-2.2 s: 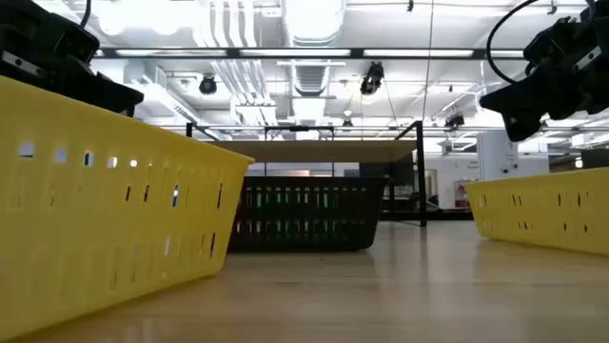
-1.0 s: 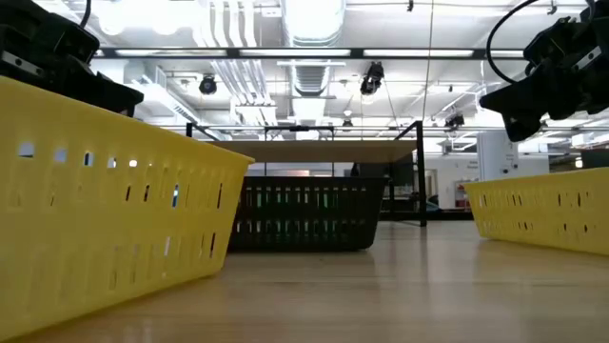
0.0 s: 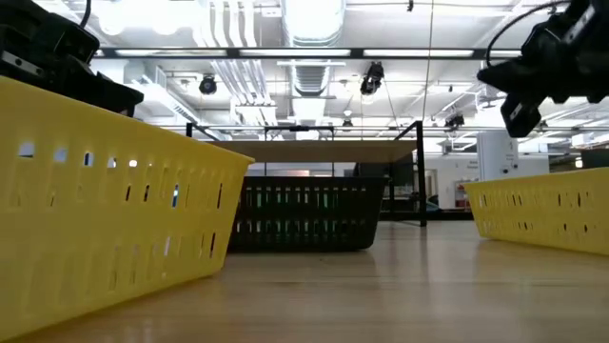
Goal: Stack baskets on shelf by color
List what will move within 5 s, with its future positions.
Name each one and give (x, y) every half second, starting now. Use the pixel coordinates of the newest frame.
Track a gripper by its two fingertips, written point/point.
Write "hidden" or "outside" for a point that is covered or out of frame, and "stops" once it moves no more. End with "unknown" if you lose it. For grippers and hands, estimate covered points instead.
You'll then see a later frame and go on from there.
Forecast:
yellow plastic basket: (563, 210) (563, 210) (563, 210) (563, 210) (552, 193) (506, 138) (360, 62) (303, 72) (305, 99) (306, 126) (306, 126)
robot's right gripper: (477, 93)/(477, 93) (485, 104)/(485, 104) (575, 71)/(552, 89) outside outside (597, 92)/(597, 92) outside (302, 94)/(302, 94) (311, 124)/(311, 124) (312, 136)/(312, 136) (326, 96)/(327, 99)

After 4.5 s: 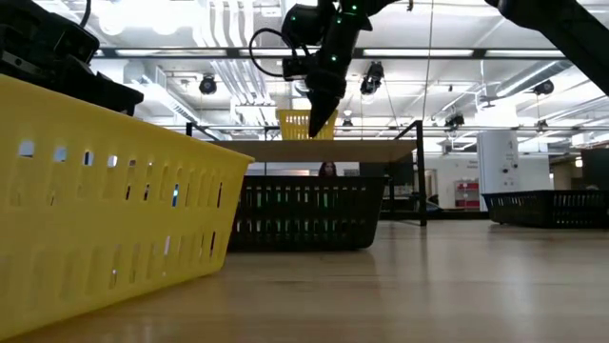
black plastic basket: (301, 213) (301, 213) (301, 213) (299, 213) (296, 213) (294, 212) (267, 69) (323, 19) (363, 83) (369, 115) (368, 127)
robot's right gripper: (312, 136)/(312, 136) (326, 96)/(327, 99) (375, 37)/(366, 49) (421, 129)/(382, 131) (391, 204)/(356, 199) (373, 204)/(371, 204) (342, 32)/(341, 32) outside (370, 68)/(370, 68) (372, 116)/(372, 116) (381, 102)/(379, 101)

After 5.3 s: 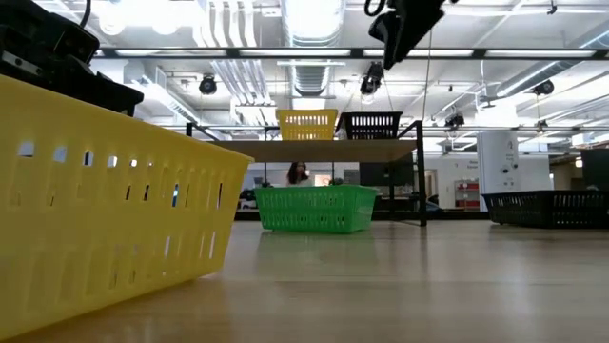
green plastic basket: (316, 209) (316, 209) (303, 170) (288, 126) (273, 81) (279, 90) (278, 82) (267, 73) (250, 62) (233, 52) (237, 104)
robot's left gripper: (139, 106)/(139, 106) (139, 107)/(139, 107) (147, 57)/(147, 57) (147, 20)/(147, 20) outside (235, 21)/(225, 12) (251, 69)/(234, 58) (240, 63)/(239, 63) (240, 23)/(240, 23) (255, 33)/(255, 33) (262, 106)/(262, 106)
robot's right gripper: (396, 63)/(387, 70) (383, 132)/(367, 131) (372, 196)/(358, 190) (320, 168)/(320, 168) (288, 57)/(288, 57) (298, 73)/(298, 73) (309, 67)/(309, 67) (307, 68)/(303, 68) outside (381, 39)/(380, 41) (428, 46)/(428, 47)

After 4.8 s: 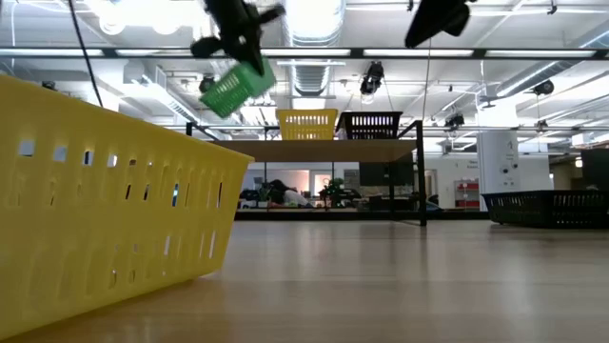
green plastic basket: (238, 88) (235, 122) (240, 124) (242, 125) stops
yellow plastic basket: hidden hidden hidden hidden hidden hidden hidden hidden hidden (71, 125) (177, 94)
robot's left gripper: (263, 82)/(263, 82) (262, 118)/(262, 118) (268, 126)/(271, 125) (258, 114)/(273, 110) (241, 30)/(247, 20) (152, 21)/outside (34, 124)/(1, 112) (16, 190)/outside outside outside outside
robot's right gripper: (409, 43)/(409, 45) (438, 48)/(438, 50) (459, 39)/(458, 41) (463, 26)/(462, 28) (462, 27)/(461, 29) (444, 31)/(443, 33) (427, 44)/(426, 46) (421, 29)/(420, 31) (416, 22)/(416, 24) (426, 5)/(425, 7) (454, 15)/(453, 17)

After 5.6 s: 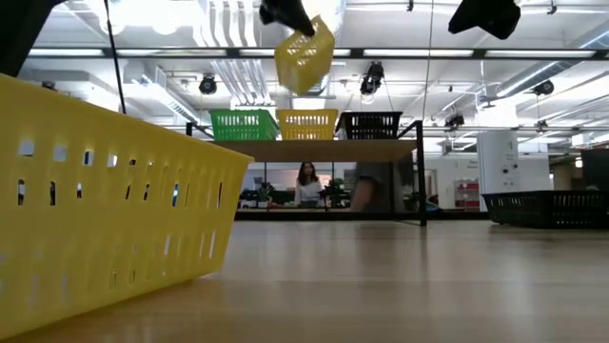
yellow plastic basket: (306, 126) (305, 126) (304, 126) (302, 126) (302, 126) (300, 126) (299, 126) (299, 126) (304, 127) (295, 126) (293, 127)
green plastic basket: (245, 127) (244, 127) (243, 127) (244, 127) (244, 127) (242, 127) (240, 127) (239, 127) (239, 127) (232, 128) (231, 128)
yellow plastic basket: (304, 55) (305, 79) (306, 102) (302, 110) (302, 110) (299, 110) (298, 110) (299, 111) (304, 106) (293, 114) (292, 122)
robot's left gripper: (312, 44)/(312, 44) (314, 84)/(314, 84) (312, 91)/(312, 91) (305, 103)/(305, 103) (308, 96)/(308, 96) (306, 87)/(306, 87) (305, 96)/(305, 96) (306, 91)/(306, 92) (306, 86)/(306, 86) (295, 99)/(295, 99) (302, 95)/(301, 98)
robot's right gripper: (451, 26)/(451, 28) (448, 31)/(448, 33) (445, 35)/(445, 37) stops

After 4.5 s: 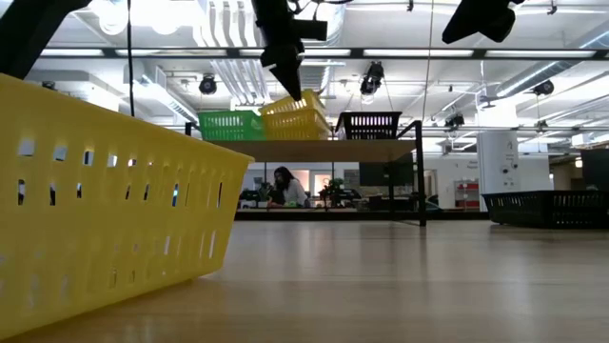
robot's left gripper: (295, 99)/(295, 99) (302, 95)/(301, 98) (296, 101)/(296, 101) (296, 111)/(296, 111) (304, 107)/(304, 107) (305, 106)/(305, 106) (291, 49)/(292, 47) outside outside outside outside
robot's right gripper: (445, 37)/(444, 39) (445, 37)/(444, 38) (445, 37)/(444, 39) (445, 37)/(444, 39) (445, 37)/(444, 39) (445, 37)/(444, 39) (445, 37)/(444, 39) (442, 42)/(442, 43) (432, 50)/(431, 51) (427, 45)/(427, 47) (428, 45)/(428, 47)

